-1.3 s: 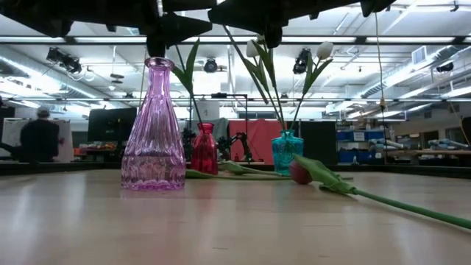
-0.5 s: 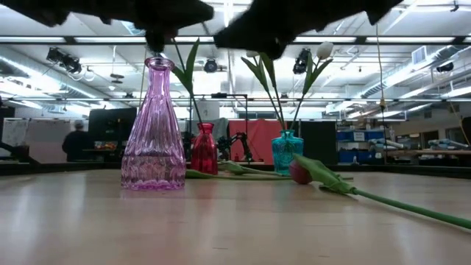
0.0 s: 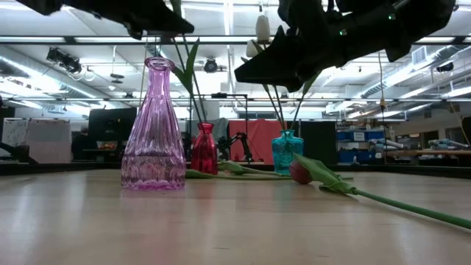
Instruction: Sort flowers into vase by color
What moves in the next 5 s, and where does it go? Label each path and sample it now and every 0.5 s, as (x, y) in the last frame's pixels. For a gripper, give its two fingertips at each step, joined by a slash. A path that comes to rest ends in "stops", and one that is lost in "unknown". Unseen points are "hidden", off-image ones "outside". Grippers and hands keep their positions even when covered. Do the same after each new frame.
red tulip: (185, 43) (191, 43) (198, 43) (203, 47) (204, 67) (215, 74) (227, 76) stops
red tulip: (188, 79) (188, 79) (189, 79) (190, 79) (197, 79) (202, 79) (197, 79) (191, 82) stops
robot's left gripper: (193, 31)/(193, 31) (203, 43)/(203, 43) (208, 38)/(208, 38) (209, 39)/(210, 39) (208, 56)/(211, 56) (201, 68)/(207, 66) (195, 58)/(198, 54) (179, 33)/(181, 32) (153, 36)/(150, 32) (139, 58)/(138, 56) (135, 65)/(133, 63)
robot's right gripper: (235, 74)/(237, 77) (235, 76)/(237, 80) (239, 83)/(240, 86) (232, 105)/(233, 107) (230, 106)/(231, 108) (230, 106)/(231, 108) (236, 108)/(238, 110) (238, 102)/(241, 105) (282, 131)/(286, 137) (333, 144)/(337, 156) (345, 158)/(354, 166)

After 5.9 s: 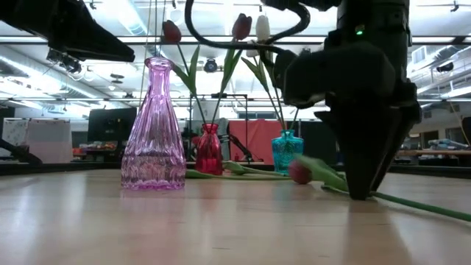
red tulip: (366, 191) (334, 154) (250, 79) (207, 49) (202, 44) (196, 32) (193, 30) (188, 33) (183, 38) (186, 40) (192, 47)
robot's left gripper: (134, 58)/(133, 54) (135, 54)/(134, 49) (153, 35)/(154, 25) (171, 10)/outside (183, 10)/outside (184, 3)/outside outside (184, 6)/(184, 4) (179, 9)/(181, 8) (188, 16)/(189, 15) (198, 41)/(200, 41)
robot's right gripper: (362, 198)/(371, 195) (349, 170)/(349, 170) (226, 58)/(226, 58) (193, 24)/(194, 25) (189, 14)/(189, 14) (185, 3)/(186, 4) outside/(183, 0) outside (233, 71)/(242, 78) (233, 73)/(242, 81) (232, 66)/(241, 75)

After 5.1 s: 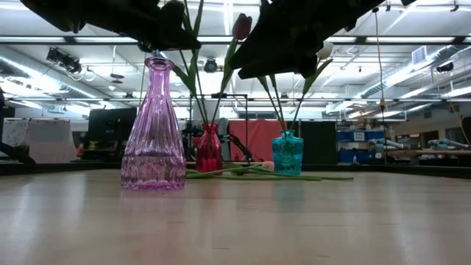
red tulip: (194, 49) (191, 58) (189, 65) (189, 64) (198, 64) (194, 69) stops
robot's left gripper: (198, 45)/(200, 45) (196, 65)/(202, 63) (189, 64)/(194, 62) (192, 27)/(198, 22) (219, 23)/(225, 19) (220, 8)/(224, 3) outside (149, 14)/(147, 5) (153, 62)/(151, 53) (149, 92)/(148, 83) (143, 102)/(140, 92)
robot's right gripper: (232, 66)/(241, 75) (232, 70)/(241, 78) (230, 82)/(239, 89) (225, 76)/(234, 84) (220, 63)/(228, 73) (219, 62)/(228, 72) (221, 64)/(230, 73) (251, 116)/(257, 117) (265, 140)/(271, 140) (279, 170)/(284, 164) (282, 182)/(287, 178)

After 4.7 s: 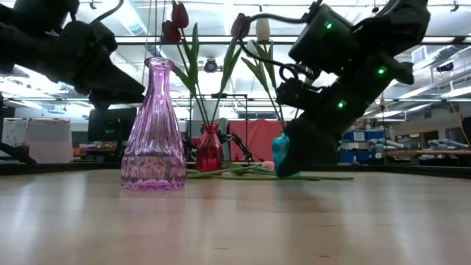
pink tulip: (222, 177) (228, 167) (235, 156) (269, 153) (237, 66) (337, 153) (364, 180) (365, 180) (369, 180) stops
pink tulip: (239, 169) (243, 167) (247, 165) (256, 166) (261, 170) stops
robot's left gripper: (146, 99)/(144, 90) (142, 101)/(137, 91) (142, 90)/(135, 78) (143, 83)/(135, 69) (146, 48)/(135, 29) (150, 36)/(139, 16) (148, 37)/(135, 15) (148, 42)/(135, 21) (145, 42)/(130, 21) (144, 41)/(129, 20) (141, 39)/(125, 17)
robot's right gripper: (278, 174)/(284, 169) (289, 190)/(292, 187) (302, 184)/(302, 184) (379, 138)/(379, 138) (328, 51)/(328, 51) (285, 29)/(285, 29) (352, 155)/(348, 156) (410, 181)/(400, 179) (426, 192)/(423, 191) (415, 181)/(405, 176) (433, 195)/(424, 193)

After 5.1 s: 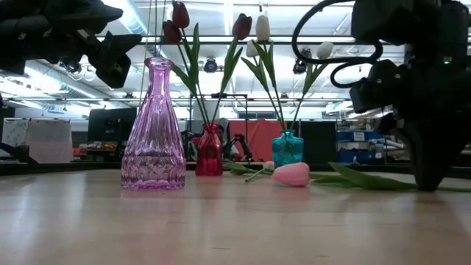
pink tulip: (372, 182) (301, 107) (242, 22) (201, 14) (163, 18) (159, 33) (161, 50) (160, 55) (158, 55) stops
pink tulip: (271, 173) (271, 173) (271, 173) (271, 173) (271, 173) (271, 173) (271, 173) (271, 173) (270, 173) (270, 173) (266, 144)
robot's left gripper: (141, 38)/(123, 16) (147, 45)/(135, 25) (165, 55)/(156, 38) (160, 57)/(146, 39) (157, 61)/(143, 44) (156, 64)/(143, 46) (155, 64)/(141, 47) (151, 59)/(136, 41) (146, 59)/(133, 42) stops
robot's right gripper: (435, 196)/(433, 196) (315, 120)/(315, 120) outside outside outside outside (182, 44)/(184, 51) (232, 75)/(233, 79) (311, 149)/(313, 148) (339, 179)/(341, 178) (351, 188)/(351, 188)

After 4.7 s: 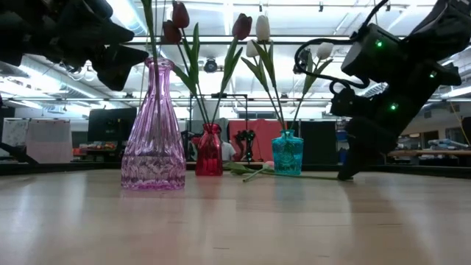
pink tulip: (269, 173) (265, 130) (260, 87) (281, 177) (283, 180) (283, 180) (273, 153) (248, 85) (223, 17) (199, 17) (177, 34)
robot's left gripper: (147, 55)/(134, 38) (146, 58)/(133, 41) (146, 61)/(132, 43) (148, 49)/(134, 30) (149, 49)/(135, 30) (148, 50)/(135, 31) (147, 54)/(133, 35) (153, 55)/(143, 38) (156, 46)/(147, 30) (155, 54)/(146, 38) (156, 55)/(148, 39)
robot's right gripper: (341, 182)/(343, 181) (362, 186)/(362, 186) (402, 79)/(401, 79) (363, 54)/(363, 54) (334, 102)/(331, 109) (276, 164)/(276, 164) (285, 187)/(285, 187) (254, 90)/(254, 90) outside outside outside

